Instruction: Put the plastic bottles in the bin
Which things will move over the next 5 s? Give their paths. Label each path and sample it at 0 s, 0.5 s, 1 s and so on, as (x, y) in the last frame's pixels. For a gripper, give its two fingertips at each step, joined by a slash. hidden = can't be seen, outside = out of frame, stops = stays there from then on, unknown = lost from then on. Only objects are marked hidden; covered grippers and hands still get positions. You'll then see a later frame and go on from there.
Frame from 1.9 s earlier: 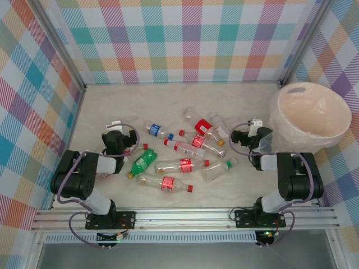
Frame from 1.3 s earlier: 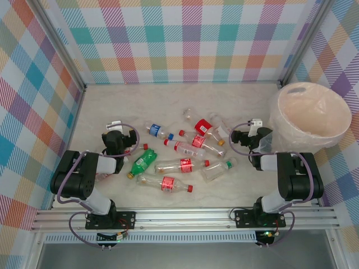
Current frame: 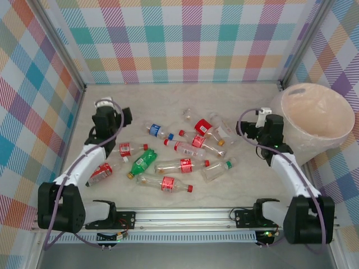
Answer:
white bin with plastic liner: (310, 121) (309, 121) (309, 122) (309, 122) (309, 122) (308, 122) (308, 122) (301, 123) (282, 124) (271, 121) (268, 120)
clear bottle with white label: (222, 128) (222, 128) (222, 129) (224, 130) (226, 132) (252, 127) (290, 118) (300, 114) (270, 116) (261, 113) (265, 114)
robot's left gripper: (104, 114)/(125, 110) (119, 104)/(139, 102) (125, 117)/(144, 116) (126, 118)/(145, 118) (127, 118)/(145, 117) (127, 118)/(146, 118) (131, 120)/(149, 120) (132, 120)/(151, 120) (133, 121)/(151, 120) (133, 120)/(152, 119) (129, 115)/(148, 114)
robot's right gripper: (241, 123)/(260, 124) (223, 124)/(241, 122) (216, 127)/(232, 125) (215, 132)/(230, 130) (217, 131)/(229, 129) (226, 99)/(238, 98) (302, 68)/(321, 71) (300, 107)/(314, 112) (270, 116)/(281, 121) (248, 112)/(259, 116) (260, 115)/(272, 118)

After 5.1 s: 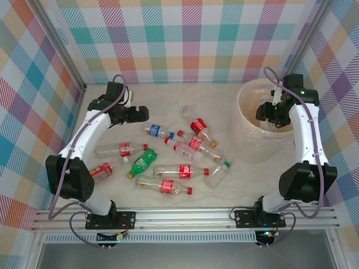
white-capped bottle with colourful label: (104, 171) (104, 171) (104, 171) (104, 171) (104, 171) (104, 168) (99, 157) (130, 124) (167, 106) (189, 108) (193, 109)
red-capped cola bottle: (121, 150) (121, 150) (121, 150) (121, 150) (121, 150) (121, 146) (121, 142) (121, 141) (122, 143) (122, 148) (122, 150)
robot's left gripper: (125, 118)/(144, 116) (98, 145)/(116, 132) (102, 171)/(109, 150) (108, 182)/(108, 162) (108, 181)/(107, 162) (108, 174)/(107, 162) (102, 164)/(102, 153) (107, 129)/(112, 119) (168, 111)/(175, 108) (190, 114)/(195, 114) (193, 114)/(198, 115)
robot's right gripper: (259, 118)/(272, 121) (253, 123)/(267, 126) (248, 117)/(268, 122) (249, 108)/(268, 112) (246, 111)/(265, 115) (246, 113)/(263, 117) (246, 107)/(263, 111) (236, 98)/(252, 102) (201, 87)/(215, 90) (191, 92)/(203, 97) (187, 96)/(196, 99)

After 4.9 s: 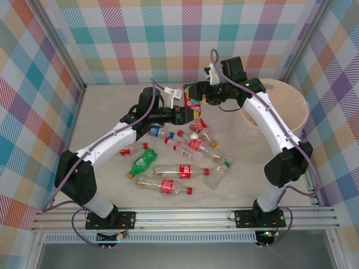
white bin with plastic liner: (268, 120) (268, 120) (268, 120) (268, 120) (273, 125) (275, 128) stops
white-capped bottle with colourful label: (193, 109) (196, 107) (238, 70) (268, 98) (262, 116) (258, 125) (258, 127) stops
red-capped cola bottle: (122, 150) (122, 149) (121, 144) (121, 145) (122, 147) (122, 147) (122, 146) (121, 143) (124, 135) (131, 119) (138, 103)
robot's left gripper: (193, 114)/(198, 115) (190, 112)/(200, 115) (153, 115)/(170, 113) (115, 142)/(128, 129) (115, 156)/(122, 139) (116, 161)/(122, 143) (121, 158)/(125, 139) (128, 157)/(133, 138) (132, 151)/(135, 136) (132, 149)/(135, 137) (126, 127)/(132, 118)
robot's right gripper: (187, 96)/(196, 99) (191, 93)/(199, 95) (236, 54)/(247, 54) (265, 85)/(278, 86) (253, 110)/(264, 111) (247, 115)/(264, 118) (251, 107)/(271, 109) (253, 105)/(273, 108) (251, 108)/(270, 110) (250, 108)/(269, 111) (257, 102)/(276, 106)

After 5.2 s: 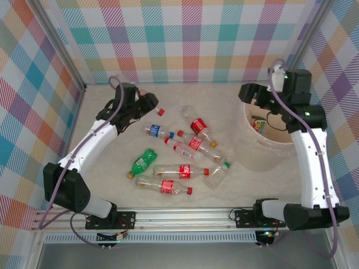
white bin with plastic liner: (275, 128) (275, 128) (275, 128) (275, 128) (275, 128) (275, 128) (275, 130) (274, 134) (275, 138) stops
white-capped bottle with colourful label: (258, 128) (258, 128) (258, 128) (258, 128) (258, 128) (258, 128) (258, 130) (258, 134) (259, 139) (261, 140) (262, 141)
red-capped cola bottle: (141, 96) (186, 95) (199, 105) (205, 110) (215, 101) (253, 100) (276, 107) (266, 128) (263, 134) (262, 132) (261, 130)
robot's left gripper: (147, 106)/(155, 101) (189, 110)/(196, 110) (205, 124)/(209, 128) (205, 126)/(210, 130) (197, 121)/(209, 128) (170, 114)/(186, 114) (139, 131)/(158, 129) (133, 149)/(152, 148) (135, 152)/(155, 150) (138, 155)/(157, 153) (137, 158)/(156, 156)
robot's right gripper: (241, 90)/(258, 94) (205, 85)/(218, 88) (198, 87)/(210, 91) (200, 88)/(207, 91) (215, 65)/(223, 66) (290, 49)/(302, 53) (279, 89)/(289, 92) (268, 109)/(277, 112) (260, 119)/(271, 123) (257, 117)/(273, 123) (262, 105)/(281, 113)

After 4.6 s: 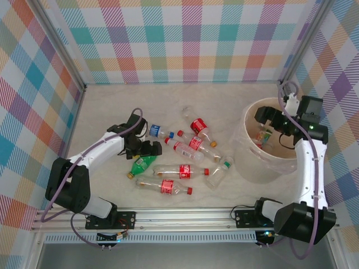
green bottle with yellow cap: (142, 163) (142, 163) (142, 163) (144, 157) (158, 132) (178, 111) (189, 107) (192, 107) (193, 107) (200, 101) (247, 91)
robot's left gripper: (139, 156)/(158, 153) (136, 159)/(156, 157) (132, 165)/(152, 163) (135, 167)/(148, 166) (145, 142)/(157, 141) (176, 115)/(186, 117) (185, 114)/(194, 117) (188, 112)/(197, 116) (188, 113)/(197, 116) (186, 111)/(200, 116) (184, 119)/(198, 122)
robot's right gripper: (258, 114)/(275, 121) (263, 104)/(281, 112) (263, 103)/(280, 112) (263, 103)/(281, 112) (260, 96)/(276, 105) (214, 97)/(228, 100) (195, 99)/(209, 100) (190, 98)/(202, 100) (191, 98)/(200, 100) (194, 98)/(204, 99) (231, 77)/(242, 78)

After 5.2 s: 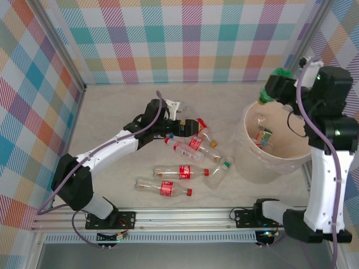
green bottle with yellow cap: (275, 86) (274, 120) (274, 145) (279, 148) stops
small bottle with blue label: (158, 131) hidden hidden (158, 131) (158, 131) (158, 131) (158, 130) (158, 128) (159, 117) (166, 109) (179, 108)
robot's left gripper: (185, 125)/(199, 127) (177, 136)/(193, 132) (160, 133)/(177, 127) (149, 143)/(167, 135) (147, 148)/(159, 132) (155, 137)/(163, 121) (158, 138)/(165, 121) (158, 137)/(164, 125) (155, 121)/(163, 112) (163, 117)/(172, 111) (179, 111)/(186, 112)
robot's right gripper: (270, 79)/(285, 82) (281, 112)/(297, 116) (269, 131)/(282, 136) (266, 119)/(287, 129) (259, 118)/(278, 126) (252, 124)/(269, 130) (251, 126)/(267, 134) (254, 117)/(269, 126) (253, 118)/(266, 126) (208, 97)/(222, 98) (194, 95)/(206, 96)

